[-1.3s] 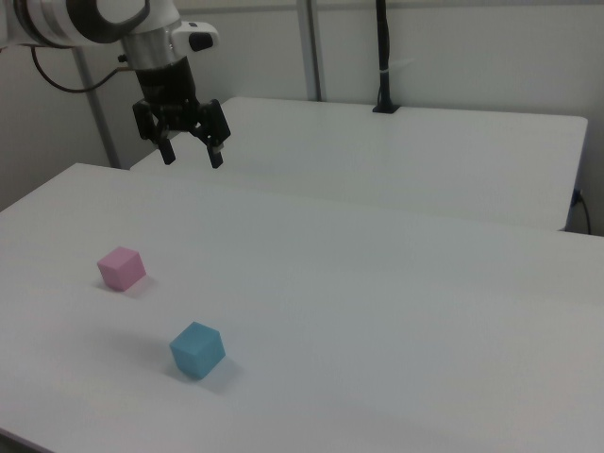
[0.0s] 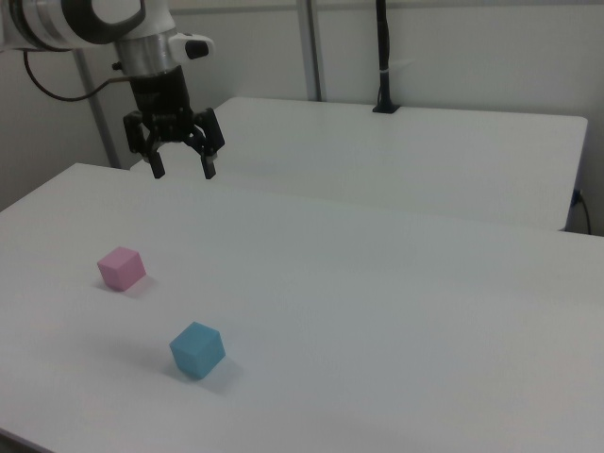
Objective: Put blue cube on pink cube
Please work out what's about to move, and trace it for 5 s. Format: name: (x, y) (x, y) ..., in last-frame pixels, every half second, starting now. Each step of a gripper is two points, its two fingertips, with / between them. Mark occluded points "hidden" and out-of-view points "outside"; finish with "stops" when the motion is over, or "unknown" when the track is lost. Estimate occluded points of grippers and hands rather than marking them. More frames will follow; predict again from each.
blue cube: (197, 350) (197, 350) (197, 350) (197, 350) (197, 350) (197, 350) (197, 350) (197, 347) (195, 321) (192, 296) (181, 266)
gripper: (208, 177)/(161, 177) (197, 210)/(151, 207) (189, 261)/(147, 253) (188, 275)/(148, 265) (192, 297)/(153, 286) (195, 320)/(157, 308) (205, 339)/(168, 329) (213, 346)/(175, 337) (211, 353)/(183, 347) (211, 330)/(189, 326) (189, 258)/(167, 253)

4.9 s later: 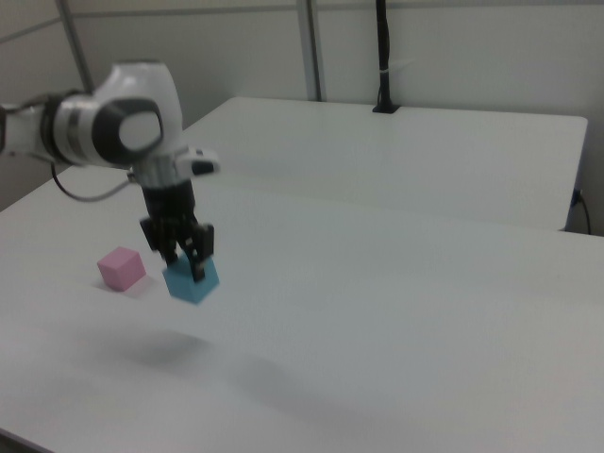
blue cube: (191, 277) (159, 237) (130, 217) (116, 223) (115, 234) (115, 241) (114, 246) stops
gripper: (198, 282)/(176, 276) (166, 234)/(143, 230) (132, 210)/(112, 204) (118, 227)/(100, 221) (119, 242)/(102, 236) (116, 245)/(100, 239) (119, 245)/(94, 236) (124, 222)/(98, 213) (147, 185)/(121, 176) (175, 157)/(145, 149) (215, 158)/(176, 153)

